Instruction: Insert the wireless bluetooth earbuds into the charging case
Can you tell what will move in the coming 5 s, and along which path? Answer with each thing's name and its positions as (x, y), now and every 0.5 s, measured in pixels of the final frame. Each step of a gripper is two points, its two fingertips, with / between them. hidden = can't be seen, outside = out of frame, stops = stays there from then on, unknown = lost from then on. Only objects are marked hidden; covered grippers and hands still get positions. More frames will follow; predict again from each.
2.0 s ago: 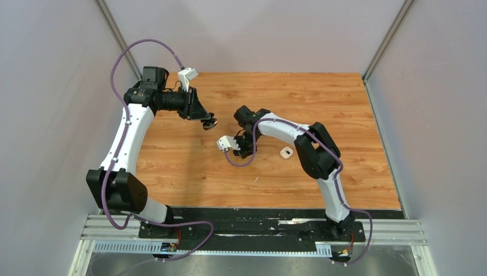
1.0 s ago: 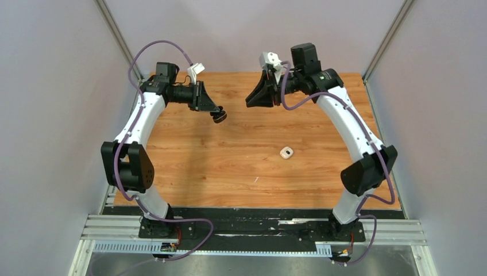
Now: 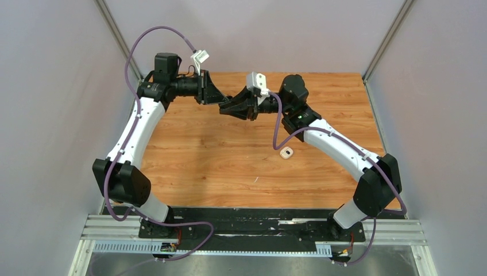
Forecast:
black charging case: (226, 102) (226, 102) (226, 102) (226, 101) (225, 100) (225, 99) (212, 101) (197, 104) (181, 102) (175, 101) (177, 104)
robot's left gripper: (227, 99)/(229, 100) (228, 99)/(229, 99) (228, 98)/(229, 98) (226, 96)/(227, 96) (226, 95)/(227, 95) (226, 95)/(227, 95) (225, 95)/(226, 95) (196, 97)/(199, 98) (176, 94)/(180, 95) (168, 93)/(172, 94) (172, 98)/(176, 98)
robot's right gripper: (220, 110)/(220, 107) (219, 105)/(219, 102) (217, 105)/(217, 102) (218, 105)/(218, 102) (217, 106)/(218, 102) (217, 108)/(218, 102) (219, 106)/(221, 98) (229, 121)/(231, 110) (212, 154)/(211, 147) (189, 173)/(185, 166) (181, 173)/(177, 165)

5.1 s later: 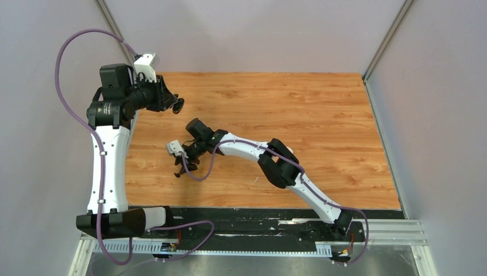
black charging case: (178, 105) (179, 107) (179, 106) (180, 105) (191, 99) (217, 100) (226, 101) stops
robot's left gripper: (172, 98)/(176, 99) (174, 100)/(177, 101) (173, 102)/(177, 103) (174, 101)/(177, 101) (191, 93)/(194, 94) (222, 97)/(225, 98) (222, 95)/(225, 95) (225, 95)/(227, 94) (224, 95)/(226, 94) stops
robot's right gripper: (180, 173)/(176, 165) (179, 178)/(176, 171) (178, 180)/(175, 176) (182, 176)/(181, 174) (220, 103)/(220, 101) (231, 93)/(232, 93) (227, 93)/(228, 94) (222, 96)/(223, 97) stops

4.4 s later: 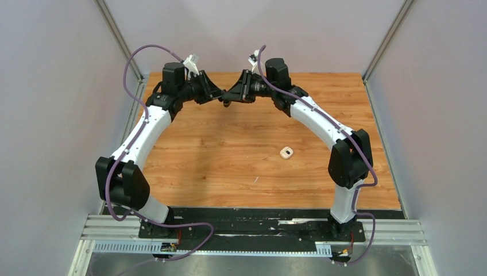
black charging case: (226, 100) (226, 99) (226, 98) (227, 97) (228, 98) (228, 99) (233, 105) (237, 110) (237, 108) (236, 108) (240, 112)
robot's left gripper: (221, 94)/(224, 93) (221, 94)/(224, 92) (222, 92)/(224, 91) (222, 91)/(225, 90) (223, 91)/(225, 90) (223, 93)/(225, 92) (232, 102)/(233, 103) (236, 103)/(236, 105) (236, 101)/(236, 103) (236, 98)/(237, 106) (236, 100)/(239, 112)
robot's right gripper: (223, 97)/(225, 97) (223, 96)/(225, 96) (223, 94)/(225, 95) (223, 91)/(226, 92) (224, 91)/(228, 91) (232, 68)/(238, 66) (250, 123)/(249, 112) (240, 124)/(238, 114) (237, 116)/(237, 112) stops

